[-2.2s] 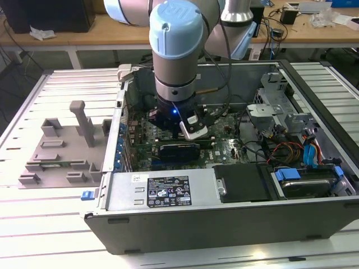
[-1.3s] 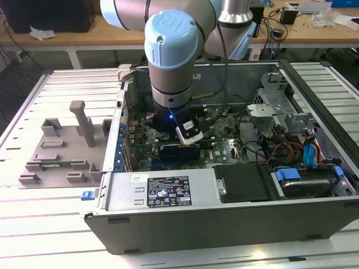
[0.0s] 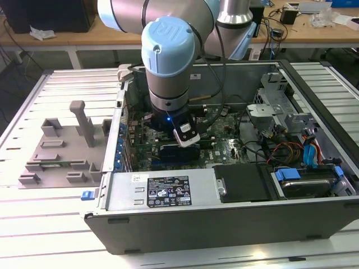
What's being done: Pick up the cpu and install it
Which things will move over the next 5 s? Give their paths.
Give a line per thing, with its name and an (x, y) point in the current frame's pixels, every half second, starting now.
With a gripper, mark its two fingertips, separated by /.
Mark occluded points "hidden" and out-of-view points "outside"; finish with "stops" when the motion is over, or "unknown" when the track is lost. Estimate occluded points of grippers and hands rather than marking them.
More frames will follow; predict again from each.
gripper: (171, 135)/(171, 135) (171, 130)/(171, 130) (171, 126)/(171, 126) (171, 123)/(171, 123) (176, 122)/(176, 122) (181, 124)/(180, 123) (185, 125)/(185, 125) (184, 127)/(184, 127) (184, 129)/(184, 129) (181, 130)/(181, 130) (179, 133)/(179, 133)

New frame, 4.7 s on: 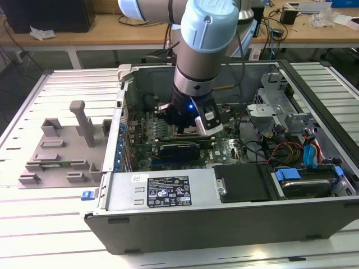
gripper: (180, 131)/(180, 131) (179, 133)/(179, 133) (177, 134)/(177, 134) (177, 136)/(177, 136) (177, 136)/(177, 136) (176, 135)/(176, 135) stops

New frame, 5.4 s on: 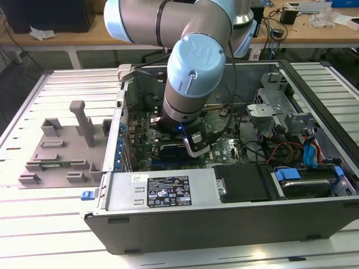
gripper: (173, 136)/(172, 135) (172, 135)/(172, 135) (172, 132)/(172, 132) (172, 130)/(172, 130) (175, 134)/(175, 134) (180, 134)/(180, 134) (183, 130)/(183, 130) (185, 123)/(184, 123) (188, 124)/(187, 124) (189, 124)/(189, 124) (190, 120)/(189, 120)

